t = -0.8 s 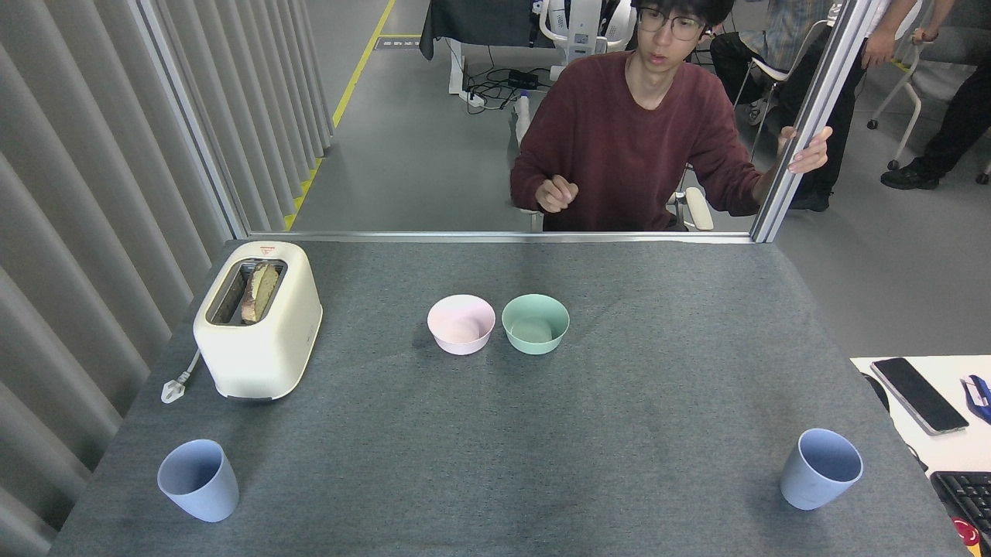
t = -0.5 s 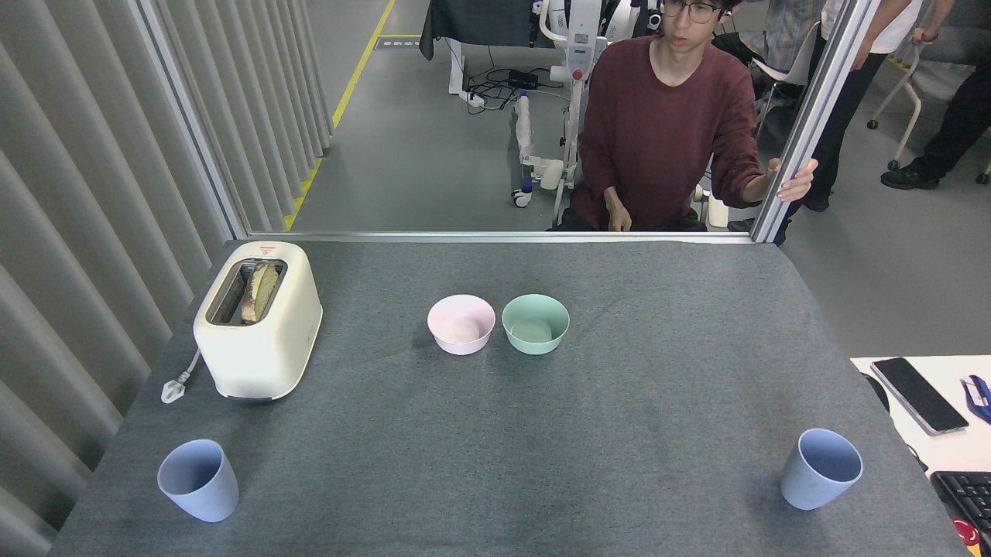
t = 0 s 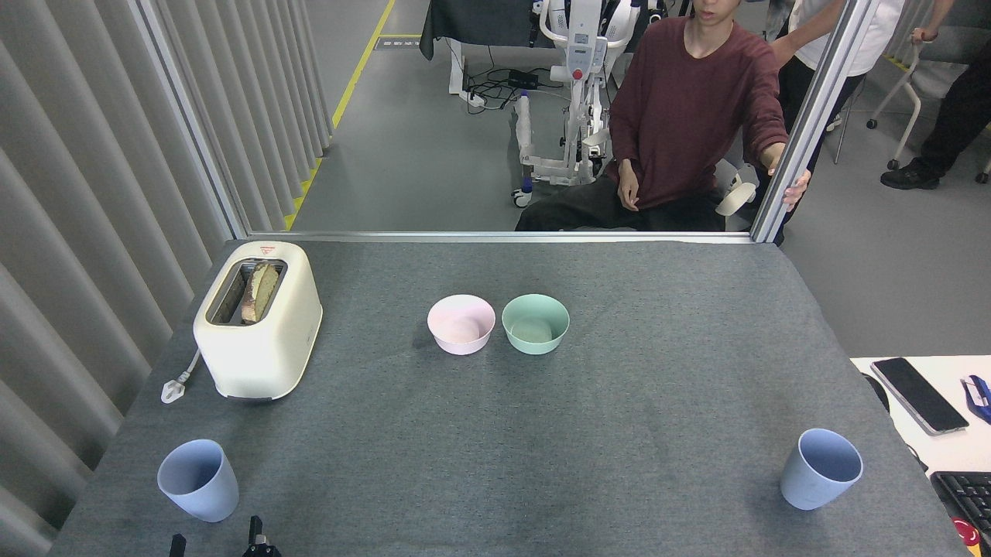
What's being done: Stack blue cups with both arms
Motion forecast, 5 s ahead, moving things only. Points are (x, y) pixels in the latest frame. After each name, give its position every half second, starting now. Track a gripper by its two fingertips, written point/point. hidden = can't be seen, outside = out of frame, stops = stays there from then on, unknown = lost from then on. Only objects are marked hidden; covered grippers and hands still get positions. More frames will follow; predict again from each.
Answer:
blue cup: (198, 480) (198, 480) (217, 462) (381, 472) (501, 491) (508, 498) stops
blue cup: (821, 469) (821, 469) (821, 469) (821, 469) (821, 469) (821, 469) (821, 469) (821, 469) (821, 469) (828, 461) (806, 454)
robot's left gripper: (191, 537)/(261, 521) (182, 512)/(251, 495) (192, 468)/(229, 459) (420, 450)/(457, 463) (495, 473)/(552, 508) (493, 476)/(551, 510) (464, 501)/(522, 536) (236, 481)/(300, 480) (196, 482)/(260, 476) stops
robot's right gripper: outside outside outside outside outside outside outside (857, 538)/(783, 524) (865, 503)/(795, 489) (862, 476)/(795, 462) (822, 439)/(786, 433)

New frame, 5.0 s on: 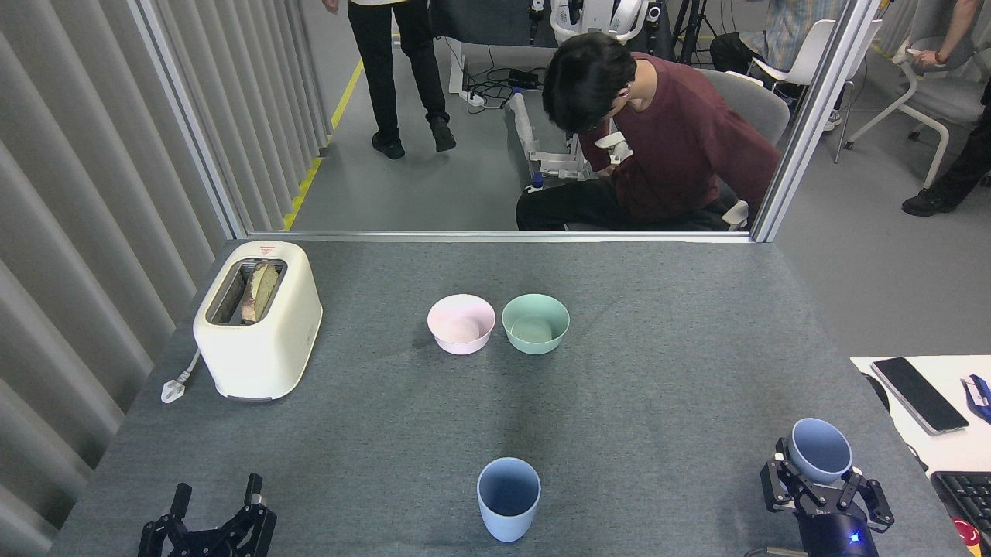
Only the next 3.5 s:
blue cup: (815, 455) (669, 447) (559, 454) (527, 446) (519, 454) (512, 468) (509, 478) (508, 477)
robot's left gripper: (197, 486)/(261, 478) (201, 491)/(265, 484) (204, 497)/(268, 490) (203, 499)/(267, 492) (201, 498)/(265, 491) (201, 495)/(265, 488) (204, 495)/(268, 488) (209, 523)/(273, 522)
robot's right gripper: (824, 440)/(788, 435) (674, 419)/(638, 434) (552, 429)/(517, 450) (527, 419)/(492, 440) (511, 428)/(476, 452) (533, 429)/(471, 470) (667, 386)/(600, 403) outside

